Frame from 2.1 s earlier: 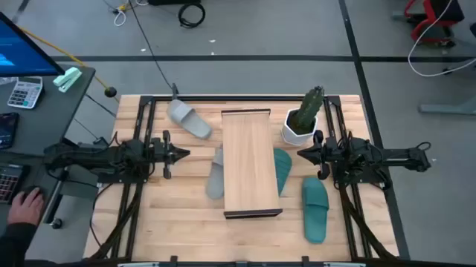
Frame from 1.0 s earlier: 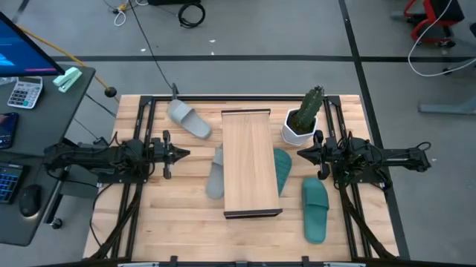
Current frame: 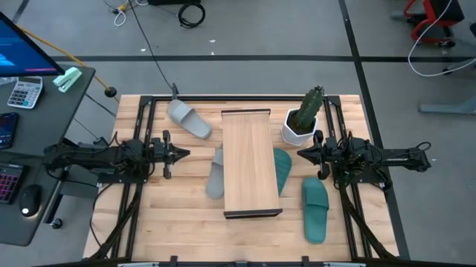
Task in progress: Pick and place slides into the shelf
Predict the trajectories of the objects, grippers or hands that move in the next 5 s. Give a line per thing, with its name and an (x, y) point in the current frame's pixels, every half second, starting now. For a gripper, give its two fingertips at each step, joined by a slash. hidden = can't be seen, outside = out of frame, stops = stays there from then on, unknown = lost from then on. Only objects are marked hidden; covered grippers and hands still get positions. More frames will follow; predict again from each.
robot's left gripper: (190, 152)/(190, 154) (190, 152)/(190, 154) (190, 152)/(190, 153) (190, 152)/(190, 153) (190, 151)/(190, 151) (189, 146)/(189, 146) (191, 137)/(191, 138) (204, 132)/(205, 134) (202, 144)/(203, 146) (200, 146)/(201, 150) (198, 147)/(200, 151)
robot's right gripper: (297, 153)/(297, 152) (297, 153)/(297, 152) (297, 153)/(297, 152) (297, 153)/(297, 152) (298, 152)/(298, 151) (299, 146)/(299, 146) (308, 149)/(308, 149) (335, 175)/(335, 174) (333, 190)/(331, 185) (325, 196)/(322, 189) (317, 202)/(315, 193)

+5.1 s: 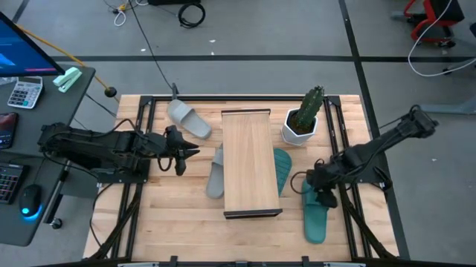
teal slide sandal: (315, 210) (315, 210) (315, 210) (315, 210) (315, 210) (315, 215) (316, 222) (318, 225) (319, 225) (319, 223) (320, 194)
robot's right gripper: (315, 201)/(314, 192) (312, 195)/(312, 186) (317, 207)/(316, 198) (318, 198)/(319, 190) (315, 193)/(316, 184) (314, 202)/(315, 194) (311, 208)/(310, 201) (318, 217)/(316, 211) (317, 219)/(316, 215) (317, 217)/(316, 217) (330, 200)/(330, 200)

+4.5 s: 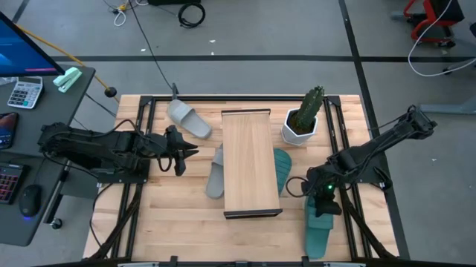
teal slide sandal: (319, 223) (320, 194) (316, 163) (302, 151) (292, 164) (284, 174) (277, 185) (266, 180) (259, 174) (255, 170) (251, 165)
robot's left gripper: (197, 147)/(198, 151) (197, 147)/(198, 151) (197, 144)/(198, 147) (196, 137)/(197, 139) (195, 132)/(196, 133) stops
robot's right gripper: (317, 217)/(316, 217) (330, 200)/(330, 200) (322, 159)/(322, 158) (312, 141)/(313, 141) (304, 165)/(304, 165) (297, 176)/(297, 176) (291, 181)/(291, 181) (280, 175)/(280, 175) (272, 168)/(272, 168) (264, 169)/(264, 169) (270, 160)/(270, 160)

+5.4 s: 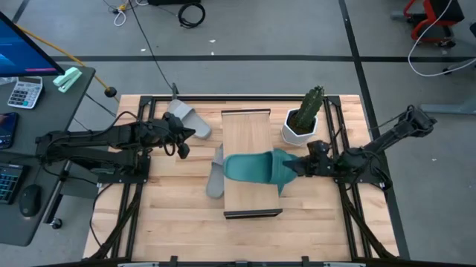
teal slide sandal: (261, 168) (265, 175) (264, 188) (265, 189) (267, 193) stops
robot's right gripper: (284, 163)/(283, 163) (283, 171)/(283, 171) (279, 180)/(279, 181) (279, 182)/(279, 182) (281, 186)/(281, 186) (283, 187)/(283, 187) (285, 187)/(285, 188) (285, 188)/(285, 188) (285, 188)/(286, 188) (283, 185)/(284, 185) (283, 184)/(283, 184)

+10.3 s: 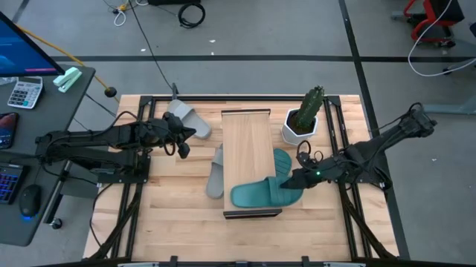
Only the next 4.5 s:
robot's right gripper: (280, 186)/(283, 186) (283, 187)/(287, 186) (285, 189)/(290, 188) (287, 188)/(291, 187) (299, 175)/(304, 174) (307, 166)/(312, 167) (302, 170)/(306, 171) (297, 166)/(301, 169) (293, 165)/(298, 169) (285, 163)/(291, 168)

